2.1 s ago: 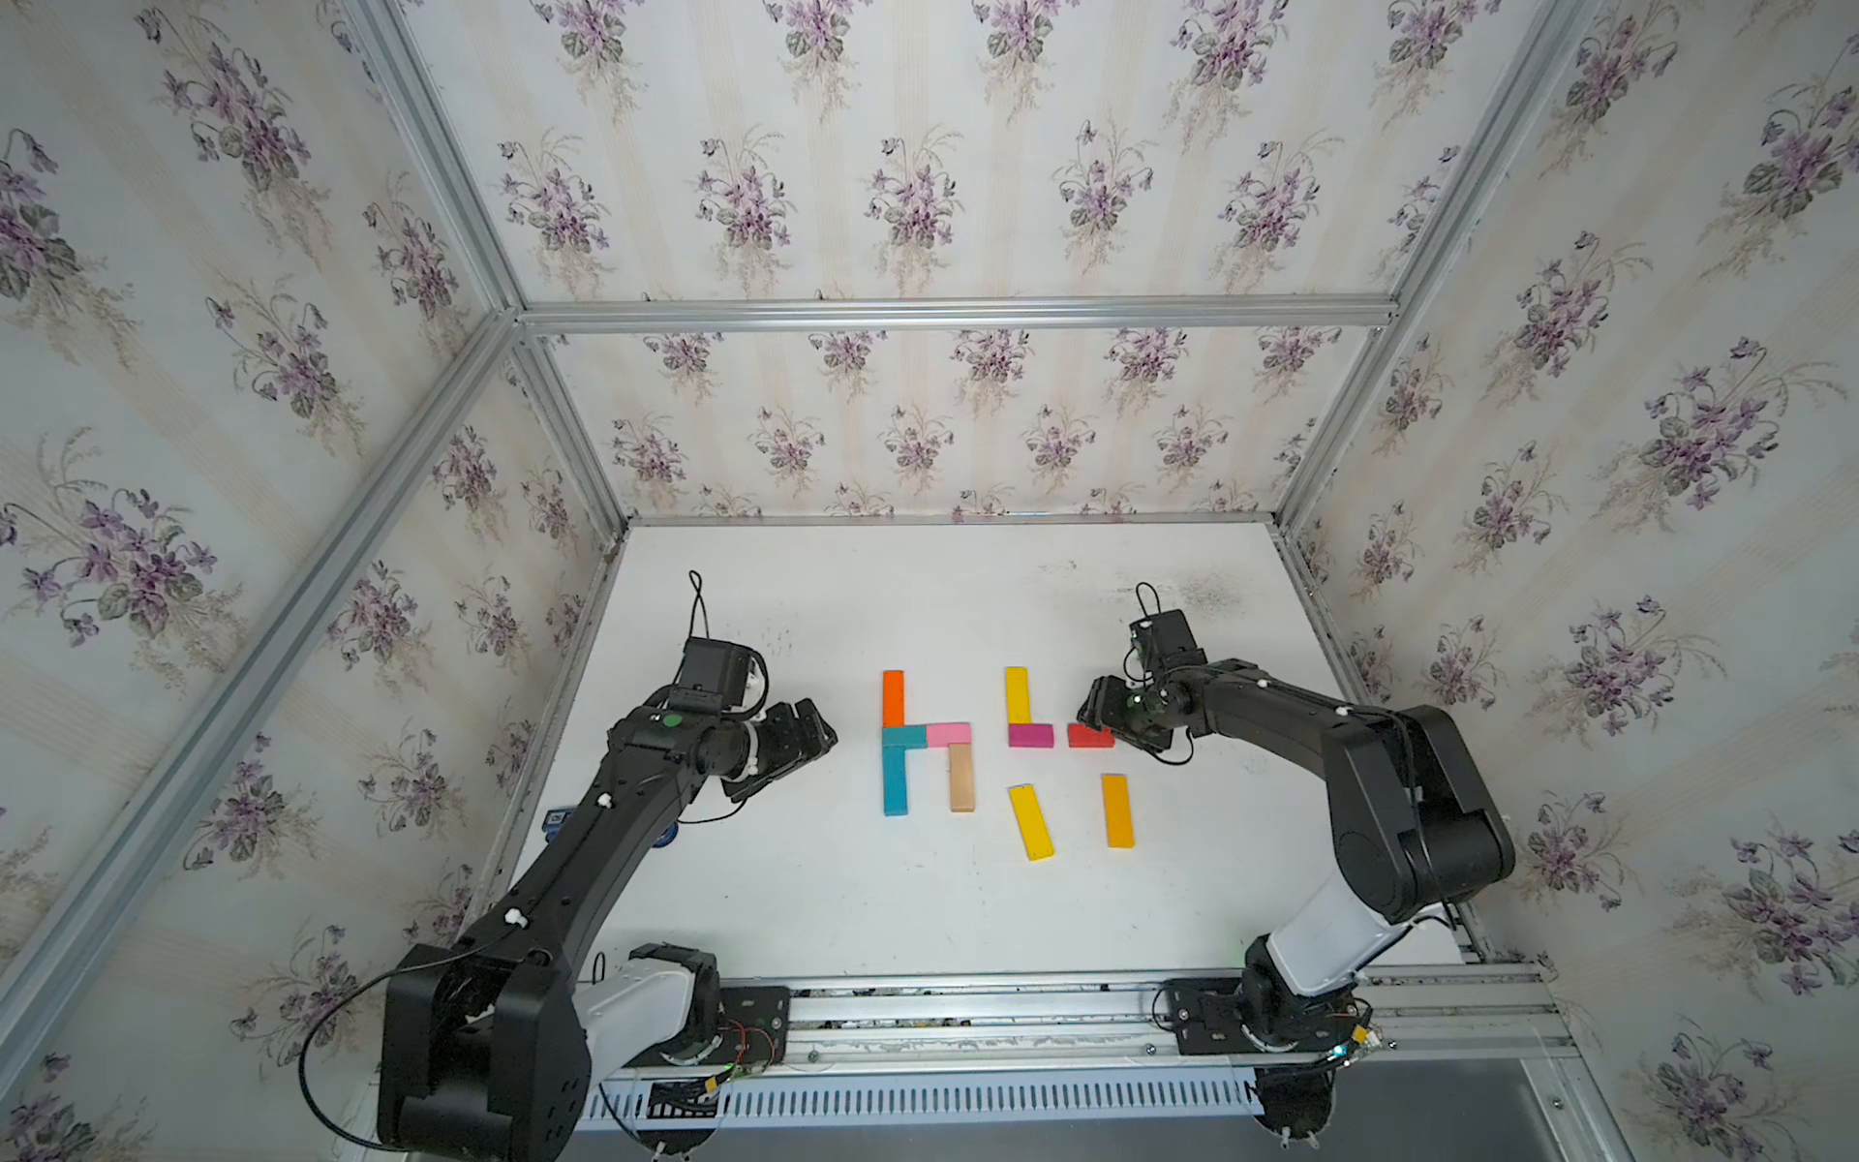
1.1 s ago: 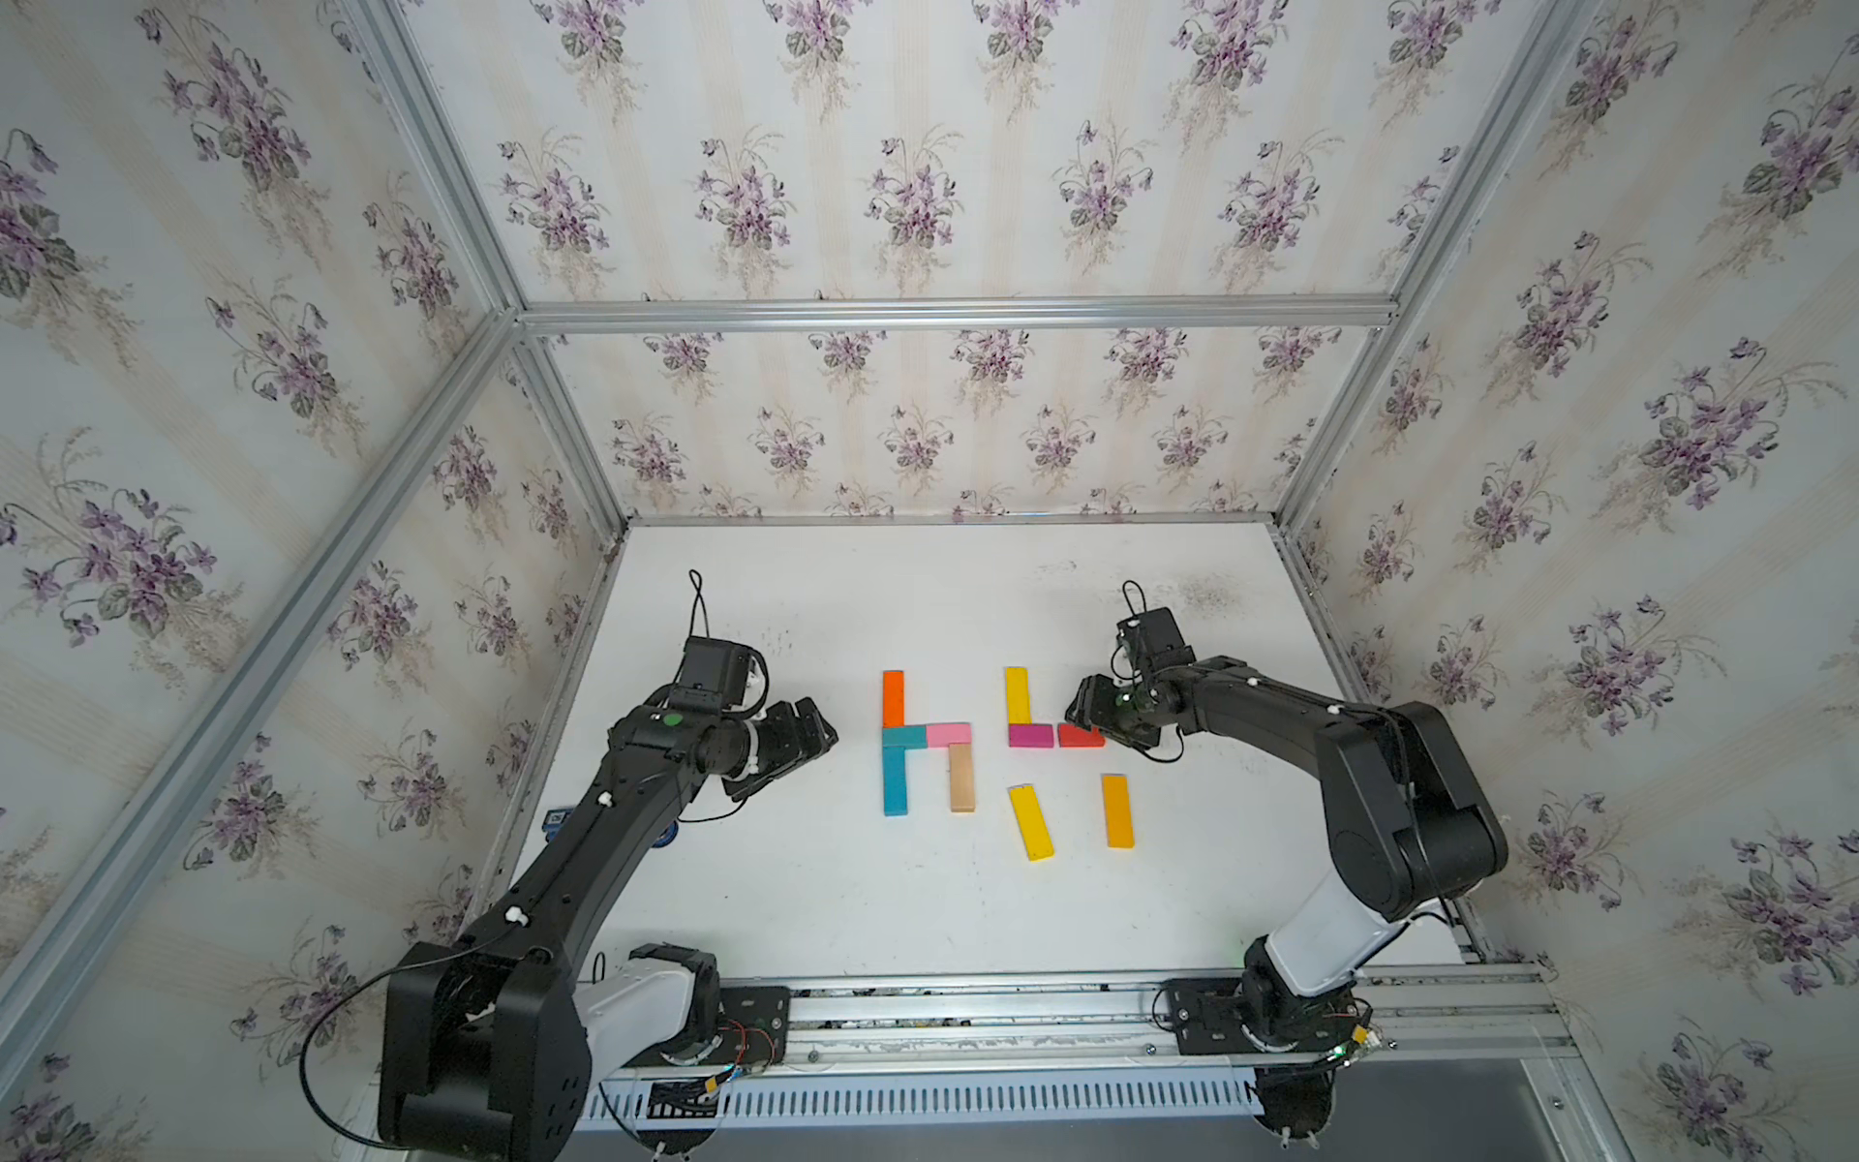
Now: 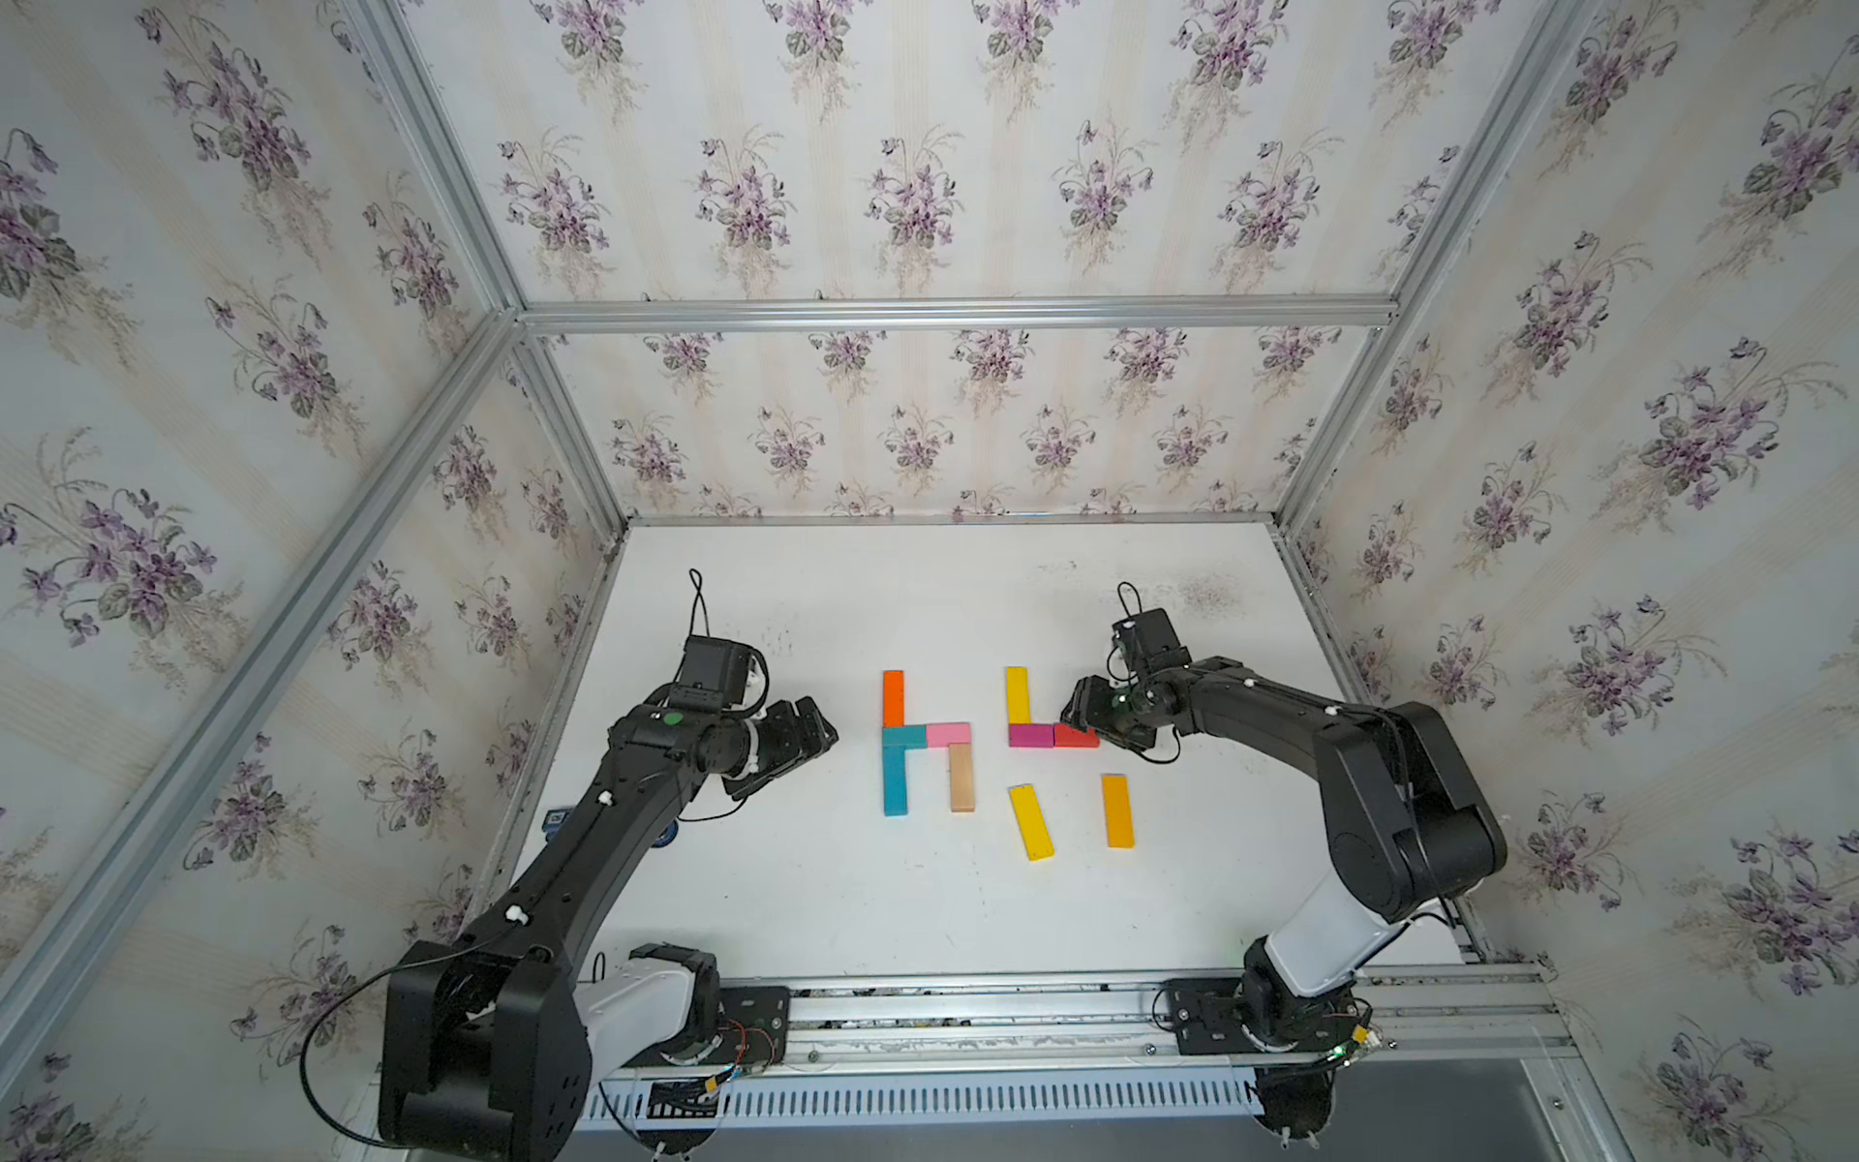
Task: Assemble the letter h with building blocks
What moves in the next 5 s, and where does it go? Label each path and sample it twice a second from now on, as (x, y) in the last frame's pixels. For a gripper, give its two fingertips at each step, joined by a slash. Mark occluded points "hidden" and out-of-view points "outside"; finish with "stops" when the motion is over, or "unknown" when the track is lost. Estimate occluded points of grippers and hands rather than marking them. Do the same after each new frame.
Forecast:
long yellow block: (1031, 822) (1031, 822) (1031, 822) (1023, 808) (1017, 797) (1016, 791) stops
right gripper: (1060, 720)/(1083, 683) (1060, 715)/(1081, 677) (1019, 819)/(1014, 767) (1001, 817)/(997, 767) (990, 810)/(989, 761) (989, 803)/(989, 753) stops

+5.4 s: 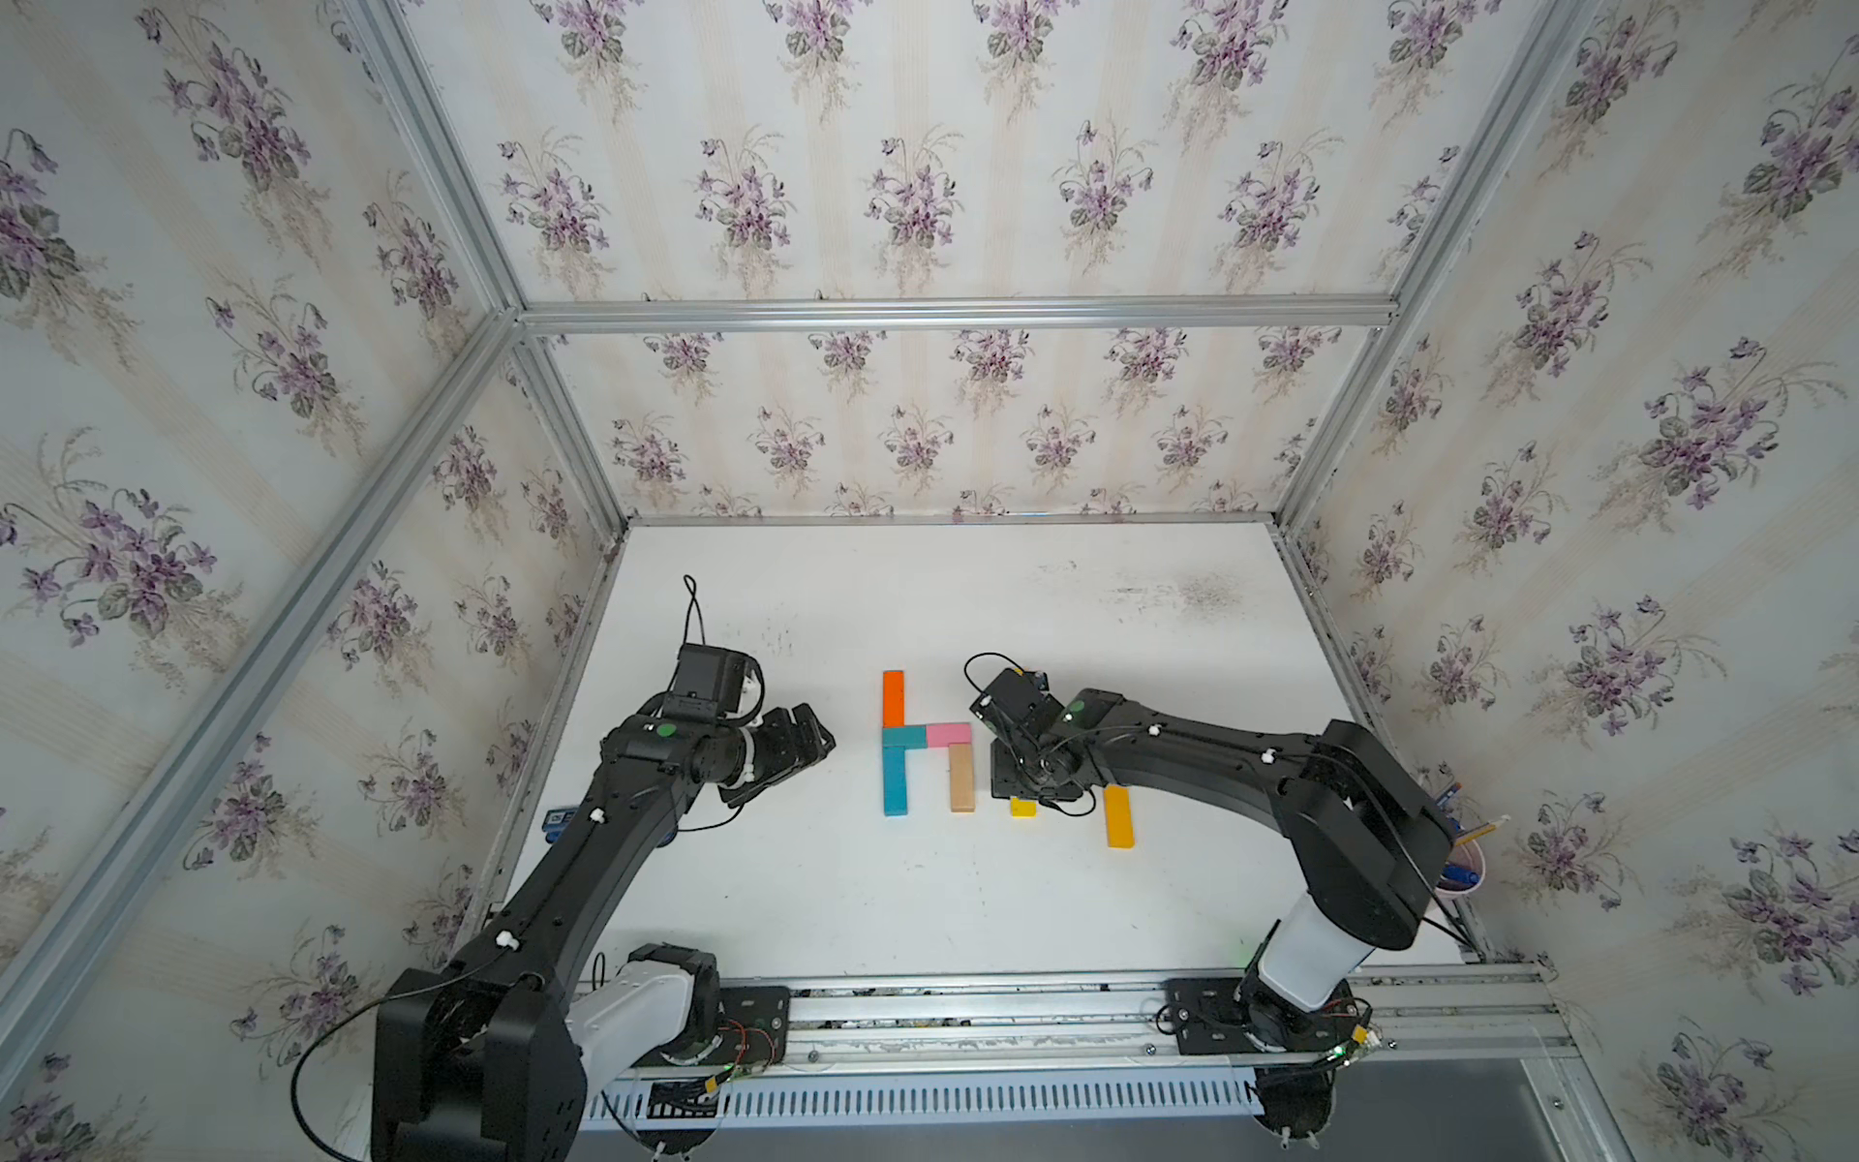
long yellow-orange block: (1118, 810) (1118, 810) (1118, 810) (1118, 810) (1118, 810) (1118, 810) (1109, 803) (1090, 787) stops
right gripper: (993, 796)/(993, 747) (1010, 840)/(1007, 787) (1011, 842)/(1008, 790) (1012, 841)/(1009, 788) (1019, 830)/(1016, 777) (1051, 819)/(1051, 765) (1089, 816)/(1094, 766) (1078, 799)/(1080, 752) stops

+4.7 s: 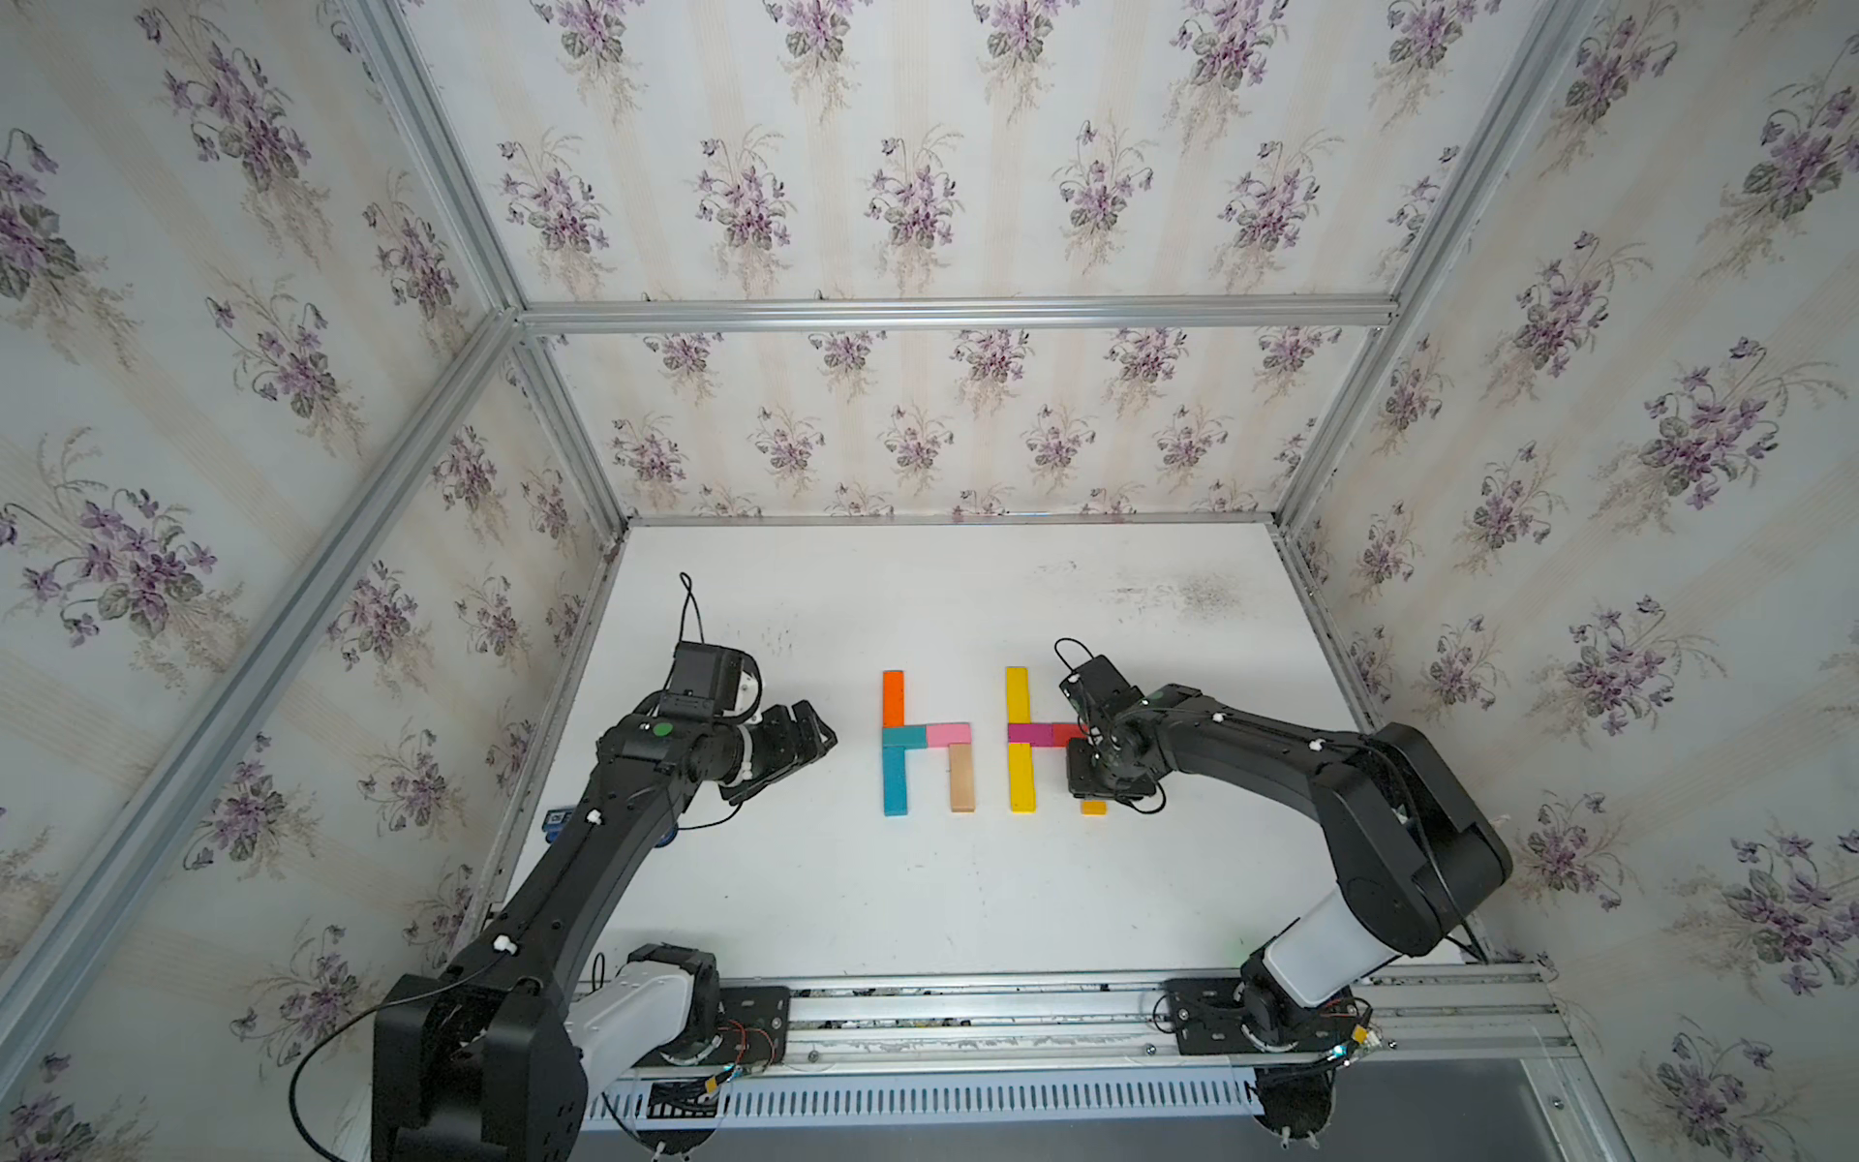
left gripper: (837, 741)/(808, 703) (837, 741)/(808, 703) (835, 727)/(806, 689) (832, 724)/(805, 686) (831, 730)/(805, 692) (831, 722)/(805, 684) (817, 657)/(789, 623) (762, 678)/(734, 636) (726, 714)/(701, 668) (747, 699)/(727, 667) (769, 685)/(753, 666)
right gripper: (1072, 790)/(1072, 744) (1067, 790)/(1072, 741) (1068, 786)/(1083, 743) (1064, 786)/(1084, 745) (1058, 787)/(1079, 747) (1061, 759)/(1083, 724) (1095, 702)/(1097, 660) (1168, 717)/(1176, 672) (1213, 736)/(1236, 694) (1199, 727)/(1218, 680) (1184, 718)/(1201, 666)

